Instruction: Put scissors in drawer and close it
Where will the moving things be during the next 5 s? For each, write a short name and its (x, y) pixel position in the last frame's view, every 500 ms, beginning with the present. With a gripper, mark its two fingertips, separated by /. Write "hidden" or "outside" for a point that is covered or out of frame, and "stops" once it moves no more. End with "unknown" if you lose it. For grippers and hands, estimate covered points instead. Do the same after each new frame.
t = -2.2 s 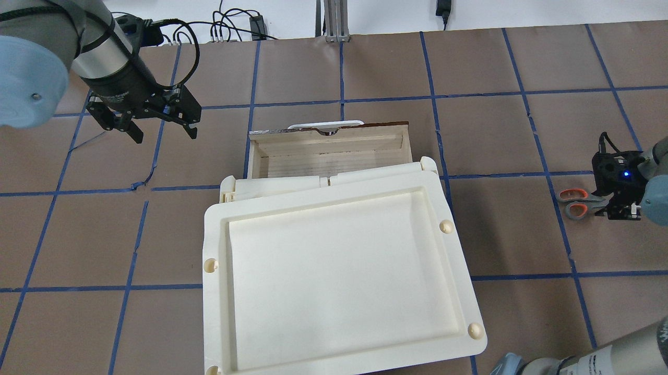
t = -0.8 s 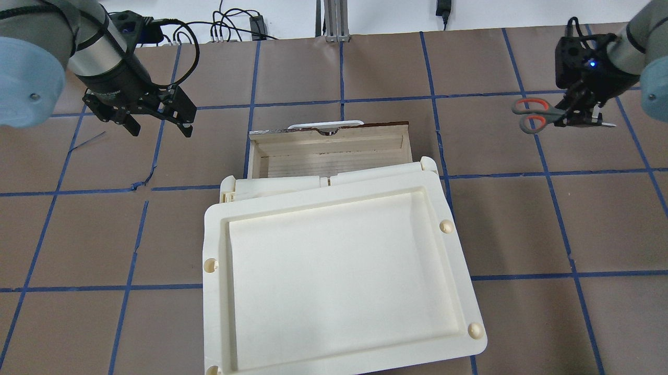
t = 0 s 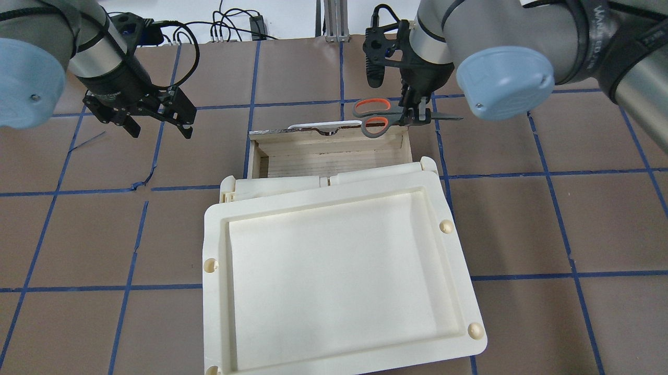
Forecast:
orange and grey handled scissors: (401, 118) (361, 127) (338, 136) (329, 141) (324, 150) (322, 156) (318, 160) (316, 164) (316, 167) (317, 170) (318, 173)
robot's left gripper: (140, 133)/(188, 134) (140, 133)/(189, 134) (140, 134)/(188, 134) (140, 134)/(189, 134) (143, 138)/(191, 138) (144, 140)/(192, 141) (143, 140)/(190, 141) (142, 141)/(190, 141) (142, 140)/(190, 140) (143, 123)/(190, 123) (154, 94)/(198, 96)
robot's right gripper: (406, 124)/(405, 110) (361, 133)/(360, 119) (342, 145)/(343, 131) (330, 151)/(331, 137) (330, 161)/(331, 148) (329, 166)/(329, 153) (323, 171)/(325, 158) (323, 176)/(324, 163) (323, 178)/(324, 165) (325, 182)/(326, 169) (324, 185)/(325, 163)

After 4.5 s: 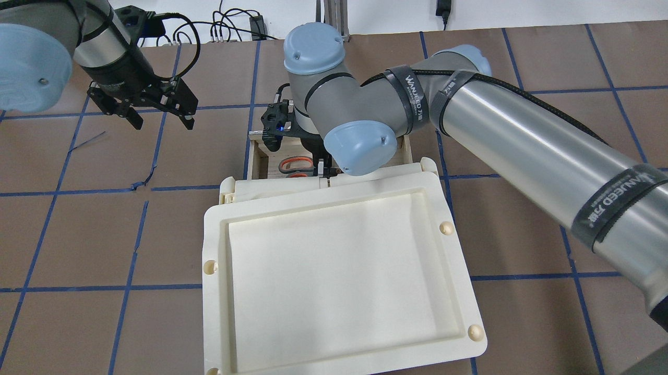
wooden drawer with white handle: (330, 157) (330, 157) (330, 157) (330, 157) (330, 157) (329, 159) (327, 161) (327, 166) (327, 171) (327, 177) (327, 182)
robot's left gripper: (143, 124)/(190, 123) (154, 94)/(198, 96) (181, 90)/(220, 87) (203, 100)/(240, 93) (225, 121)/(261, 111) (227, 141)/(263, 130) (227, 151)/(264, 140) (225, 157)/(263, 146) (224, 162)/(262, 150) (223, 168)/(262, 155) (222, 175)/(261, 160)
robot's right gripper: (325, 182)/(326, 169) (324, 184)/(326, 164) (321, 168)/(323, 141) (370, 126)/(377, 95) (446, 112)/(469, 75) (468, 105)/(515, 84) (477, 95)/(536, 89) (494, 94)/(553, 90) (497, 95)/(558, 90) (494, 102)/(554, 97) (493, 105)/(553, 100)

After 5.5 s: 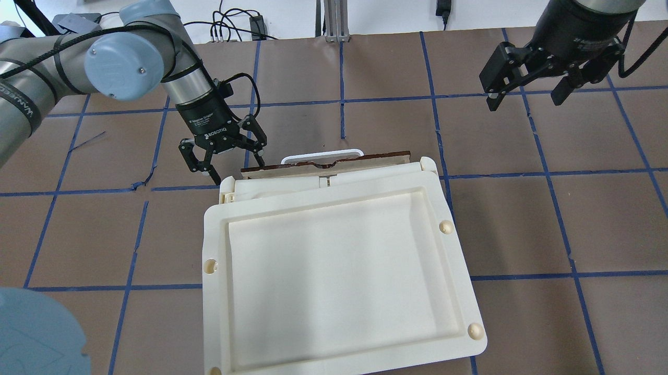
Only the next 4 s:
wooden drawer with white handle: (328, 187) (328, 196) (328, 203) hidden hidden hidden hidden hidden hidden
robot's left gripper: (221, 182)/(261, 167) (223, 190)/(263, 175) (223, 199)/(263, 183) (223, 207)/(264, 191) (222, 196)/(263, 181) (194, 134)/(237, 124) (169, 112)/(216, 107) (159, 116)/(207, 111) (158, 117)/(206, 111)
robot's right gripper: (492, 106)/(552, 102) (493, 104)/(553, 100) (489, 87)/(551, 87) (471, 88)/(533, 87) (479, 93)/(541, 93) (479, 97)/(542, 96) stops

